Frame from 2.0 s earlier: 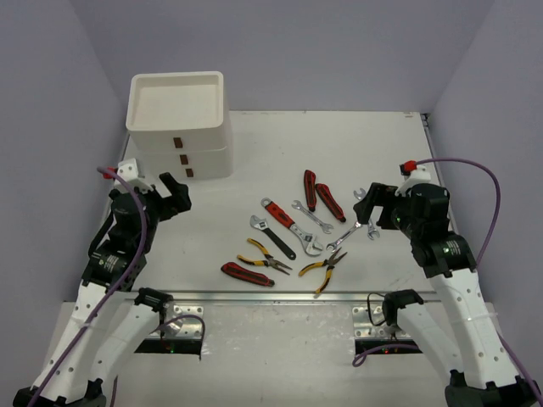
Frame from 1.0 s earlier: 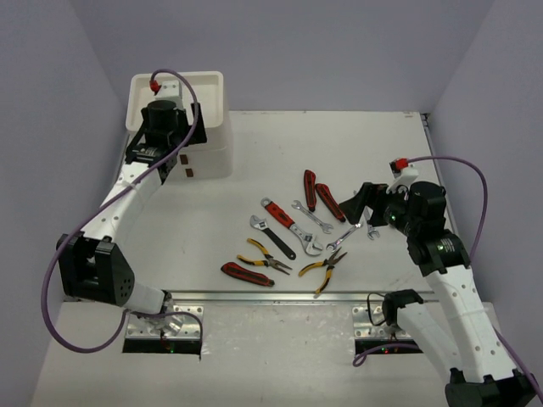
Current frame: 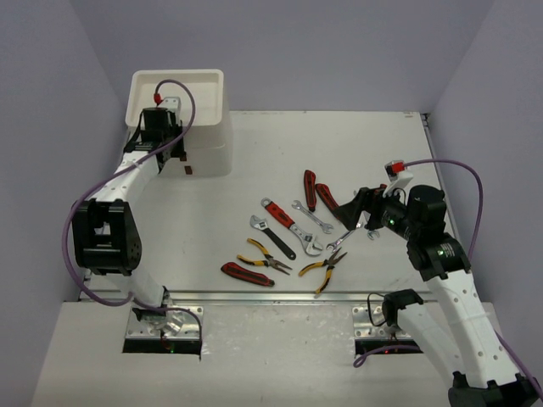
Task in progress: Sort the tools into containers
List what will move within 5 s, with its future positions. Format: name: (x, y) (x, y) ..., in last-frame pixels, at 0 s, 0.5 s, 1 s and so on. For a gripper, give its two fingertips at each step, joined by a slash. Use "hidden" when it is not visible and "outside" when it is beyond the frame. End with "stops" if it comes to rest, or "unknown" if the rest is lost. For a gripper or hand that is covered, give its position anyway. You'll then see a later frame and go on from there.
white drawer with brown tab: (177, 133) (174, 139) (170, 148) (167, 157) stops
red and black utility knife: (310, 190) (310, 190) (310, 190) (310, 190) (310, 190) (310, 190) (310, 190) (311, 190) (303, 189) (267, 186) (254, 185)
robot's left gripper: (176, 146)/(179, 146) (174, 150)/(174, 150) (165, 161)/(165, 161) (164, 173)/(164, 173) (149, 185)/(176, 173) (133, 185)/(163, 171) (145, 200)/(174, 189) (155, 198)/(185, 191) (160, 196)/(190, 190) (216, 172)/(230, 169) (247, 174)/(258, 172)
robot's right gripper: (335, 209)/(358, 204) (333, 209)/(356, 204) (332, 210)/(355, 205) (332, 210)/(354, 205) (325, 212)/(345, 208) (292, 223)/(313, 215) (303, 193)/(318, 191) (305, 198)/(317, 196) (308, 199)/(315, 198) (267, 191)/(274, 188) (256, 204)/(262, 200)

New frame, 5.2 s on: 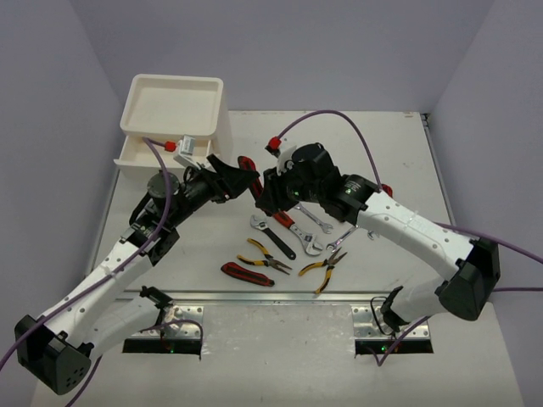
red and black utility knife: (255, 185) (249, 186) (230, 176) (181, 156) (165, 157) (167, 161) stops
red and black utility knife: (330, 203) hidden hidden (330, 203) (330, 203) (330, 203) (332, 203) (307, 201) (286, 202) (264, 187) (211, 166)
robot's left gripper: (243, 175)/(258, 173) (238, 179)/(256, 176) (247, 173)/(249, 172) (158, 144)/(160, 141) (156, 154)/(157, 149) (147, 159)/(161, 131) (164, 154)/(188, 143) (242, 182)/(261, 181) (272, 189)/(284, 189) (277, 183)/(280, 183) (154, 140)/(156, 136)
robot's right gripper: (257, 203)/(264, 199) (255, 201)/(261, 196) (252, 203)/(259, 198) (290, 190)/(321, 182) (315, 208)/(345, 203) (326, 204)/(346, 200) (331, 205)/(334, 205) (299, 200)/(304, 197) (282, 214)/(287, 210) (274, 212)/(294, 199) (309, 200)/(339, 192)

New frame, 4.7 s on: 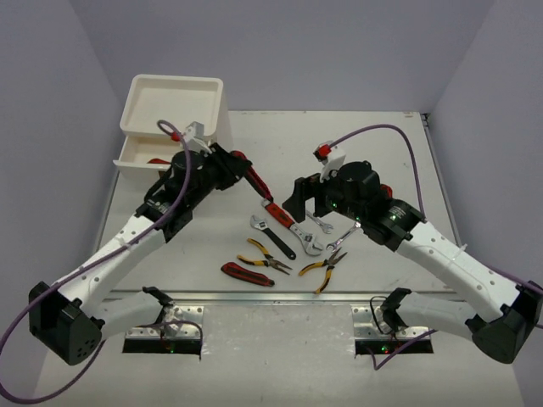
red and black utility knife: (252, 176) (191, 161) (172, 156) stops
red and black utility knife: (247, 275) (247, 275) (247, 275) (247, 275) (246, 275) (256, 231) (263, 197) (258, 185) (215, 161) (166, 153) (168, 159)
robot's left gripper: (246, 163)/(249, 162) (147, 146)/(149, 142) (146, 150)/(158, 123) (126, 146)/(150, 128) (150, 168)/(176, 155) (174, 172)/(195, 164) (235, 181)/(249, 179) (266, 185)/(267, 185) (196, 141)/(198, 138) (154, 146)/(163, 121) (144, 145)/(161, 126)
robot's right gripper: (284, 204)/(310, 192) (314, 202)/(345, 195) (295, 226)/(317, 214) (247, 281)/(259, 261) (251, 285)/(257, 274) (251, 261)/(256, 254) (265, 204)/(272, 200) (265, 204)/(271, 200) (292, 197)/(322, 185) (331, 199)/(363, 195) (359, 199)/(389, 202)

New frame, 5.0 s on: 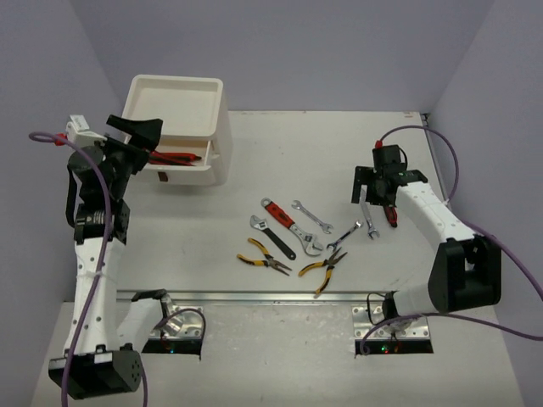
white drawer with brown tab: (167, 158) (167, 158) (167, 158) (167, 158) (167, 158) (167, 158) (167, 158) (167, 158) (167, 158) (168, 156) (173, 146)
red and black utility knife: (168, 162) (168, 162) (168, 162) (168, 162) (168, 162) (168, 162) (168, 162) (168, 162) (168, 162) (169, 159) (175, 146)
red and black utility knife: (174, 157) (174, 157) (174, 157) (174, 157) (174, 157) (174, 157) (174, 157) (174, 157) (174, 157) (175, 154) (180, 142)
red and black utility knife: (168, 159) (168, 159) (168, 159) (168, 159) (168, 159) (168, 159) (168, 159) (168, 159) (168, 159) (169, 156) (175, 143)
red and black utility knife: (389, 205) (389, 205) (388, 204) (300, 208) (266, 206) (224, 178) (154, 141) (164, 146) (171, 144) (175, 141) hidden
robot's left gripper: (144, 142)/(160, 122) (184, 195)/(208, 189) (192, 200)/(216, 197) (228, 183)/(242, 188) (257, 194)/(268, 195) (221, 150)/(225, 149) (144, 136)/(146, 132) (138, 143)/(152, 118) (131, 149)/(144, 130) (159, 180)/(159, 180) (171, 161)/(171, 161)
robot's right gripper: (357, 200)/(386, 203) (381, 196)/(403, 201) (384, 205)/(390, 206) (290, 194)/(295, 190) (263, 216)/(268, 211) (272, 209)/(297, 190) (302, 222)/(330, 206) (305, 225)/(332, 208) (306, 225)/(333, 208) (305, 227)/(332, 210) (304, 229)/(330, 212)

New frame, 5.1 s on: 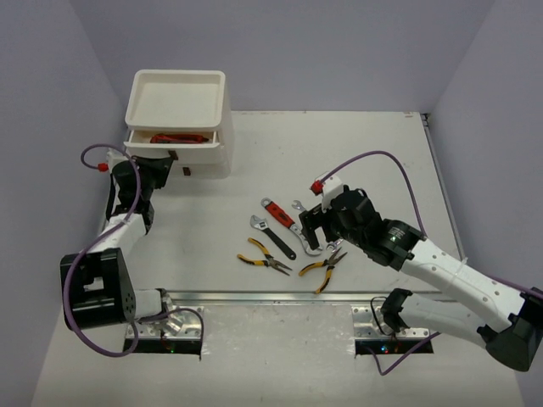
white drawer with brown tab: (175, 143) (180, 135) stops
white drawer with brown tab: hidden (184, 153) (187, 152) (187, 151) (187, 150) (187, 149) (187, 149) (187, 149) (186, 158) (184, 166) (183, 168)
robot's left gripper: (172, 158)/(172, 158) (180, 143)/(180, 143) (184, 151)/(185, 148) (183, 146)/(185, 144) (182, 149)/(185, 145) (188, 163)/(193, 157) (192, 156)/(196, 152) (192, 154)/(192, 154) (187, 171)/(187, 171) (184, 187)/(184, 187) (179, 200)/(191, 185)
robot's right gripper: (303, 230)/(329, 213) (302, 231)/(328, 213) (302, 235)/(327, 217) (301, 236)/(325, 217) (299, 238)/(323, 219) (298, 240)/(321, 220) (296, 243)/(318, 223) (295, 244)/(316, 224) stops

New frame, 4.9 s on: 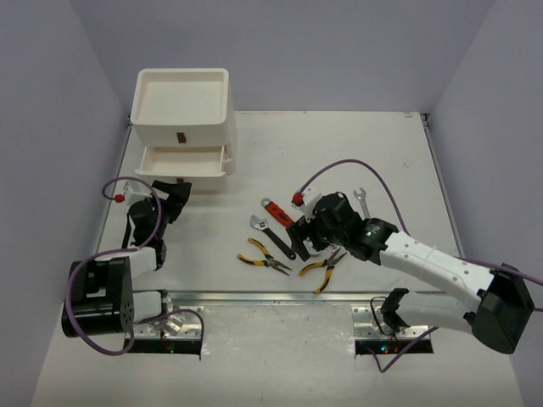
yellow-handled needle-nose pliers: (324, 270) (324, 270) (324, 270) (324, 270) (324, 270) (325, 269) (324, 255) (309, 231) (300, 223) (287, 210) (227, 174)
robot's left gripper: (179, 199)/(190, 185) (179, 196)/(194, 177) (159, 185)/(185, 172) (158, 203)/(186, 192) (158, 202)/(186, 193) (159, 202)/(188, 193) (180, 200)/(206, 195) (257, 219)/(269, 223) (284, 222)/(296, 226) (297, 221)/(299, 221) (241, 174)/(243, 173)
robot's right gripper: (293, 246)/(314, 227) (294, 236)/(320, 223) (306, 217)/(335, 212) (321, 238)/(345, 244) (321, 269)/(342, 276) (324, 283)/(329, 285) (330, 272)/(330, 272) (316, 243)/(316, 243) (307, 230)/(307, 230) (301, 229)/(301, 229) (294, 221)/(324, 212)

